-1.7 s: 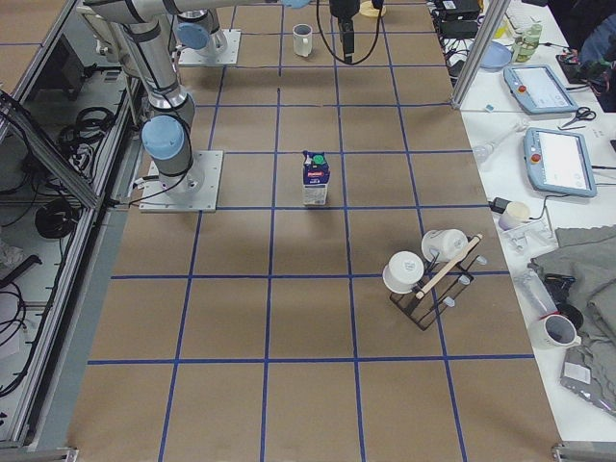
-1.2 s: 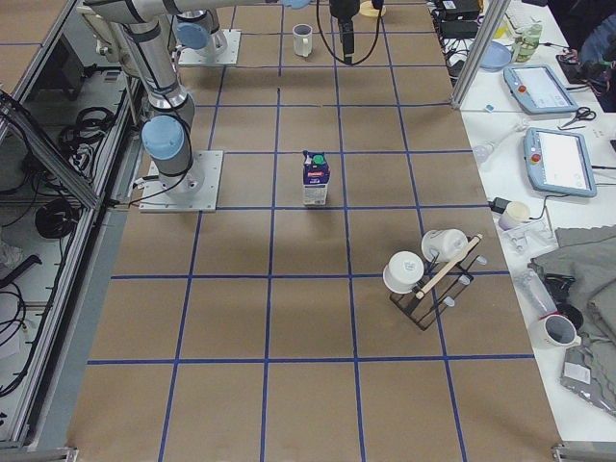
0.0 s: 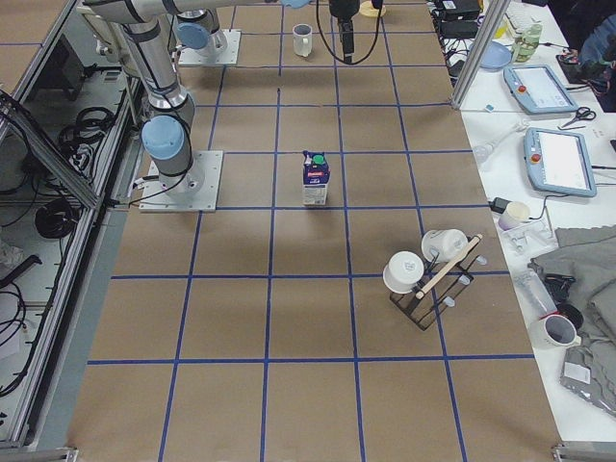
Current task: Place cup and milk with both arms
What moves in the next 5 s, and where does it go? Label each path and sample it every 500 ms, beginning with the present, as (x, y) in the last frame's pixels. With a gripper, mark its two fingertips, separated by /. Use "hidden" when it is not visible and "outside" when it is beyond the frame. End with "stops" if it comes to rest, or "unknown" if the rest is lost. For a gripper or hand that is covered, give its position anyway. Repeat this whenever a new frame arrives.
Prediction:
white mug: (302, 40) (302, 40) (302, 40) (302, 40) (302, 40) (302, 40) (305, 40) (311, 39) (319, 40) (339, 54) (359, 68)
robot's left gripper: outside outside outside outside (307, 9)/(308, 20) (301, 19)/(302, 30) (298, 23)/(299, 32) (301, 28)/(301, 29) (313, 24)/(313, 25) (320, 44)/(320, 45) (351, 55)/(351, 55)

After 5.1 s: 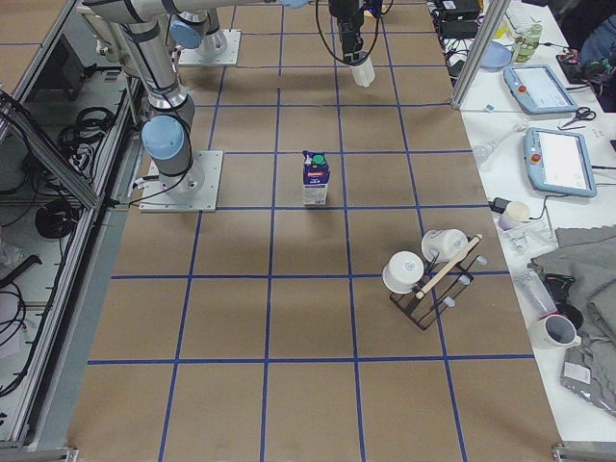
white mug: (362, 70) (365, 78) (367, 85) (370, 91) (371, 90) (372, 90) (372, 90) (372, 90) (372, 90) hidden hidden
blue and white milk carton: (316, 179) (316, 179) (316, 179) (316, 179) (316, 179) (316, 179) (316, 179) (316, 179) (324, 177) (342, 172) (360, 164)
robot's left gripper: (356, 57)/(356, 57) (369, 68)/(370, 69) (368, 74)/(368, 74) (366, 78)/(366, 79) (364, 77)/(367, 82) (367, 48)/(374, 59) (361, 3)/(364, 15) outside outside outside outside
robot's right gripper: (345, 43)/(348, 63) (345, 43)/(348, 63) (345, 44)/(348, 63) (345, 44)/(347, 64) (342, 61)/(345, 80) (337, 105)/(340, 126) (319, 142)/(324, 164) (314, 154)/(319, 175) (314, 161)/(316, 173) (330, 156)/(333, 166) (366, 136)/(369, 145)

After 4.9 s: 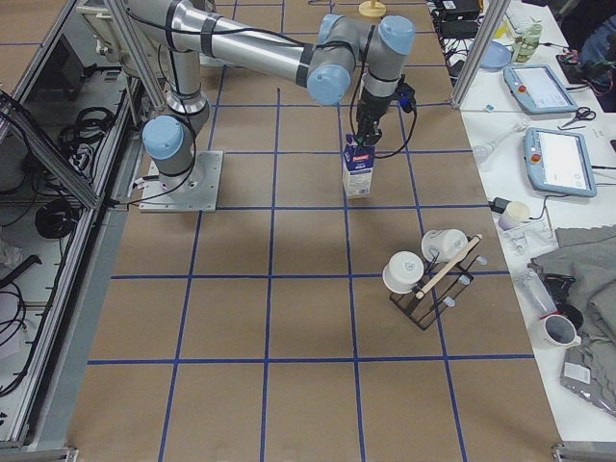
blue and white milk carton: (358, 167) (374, 139) (381, 119) (380, 105) stops
robot's right gripper: (360, 139)/(364, 148) (384, 112)/(387, 120) (382, 88)/(383, 96) (382, 75)/(382, 84) (381, 76)/(382, 84) (384, 67)/(385, 84) (381, 46)/(382, 66) (356, 51)/(356, 71) (348, 53)/(348, 73) stops

